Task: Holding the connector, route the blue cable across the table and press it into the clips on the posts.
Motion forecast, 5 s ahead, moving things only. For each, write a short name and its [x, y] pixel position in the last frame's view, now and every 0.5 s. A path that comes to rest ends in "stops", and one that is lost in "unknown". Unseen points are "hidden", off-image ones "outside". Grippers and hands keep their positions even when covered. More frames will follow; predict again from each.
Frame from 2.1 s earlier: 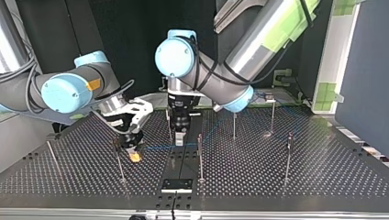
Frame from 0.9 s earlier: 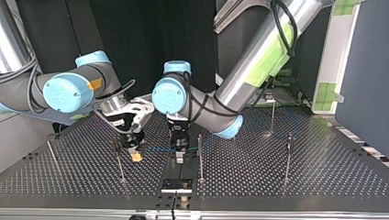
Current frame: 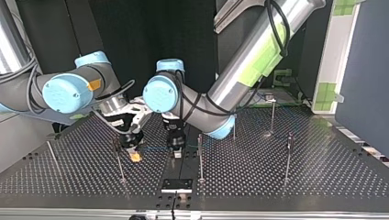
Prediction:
blue cable: [226, 124] [226, 122] [228, 121] [230, 119] [232, 118] stops
robot's left gripper: [178, 156] [181, 146] [184, 142] [187, 133] [188, 125] stops
robot's right gripper: [140, 151] [142, 149] [148, 142] [152, 132] [153, 119] [155, 116] stops

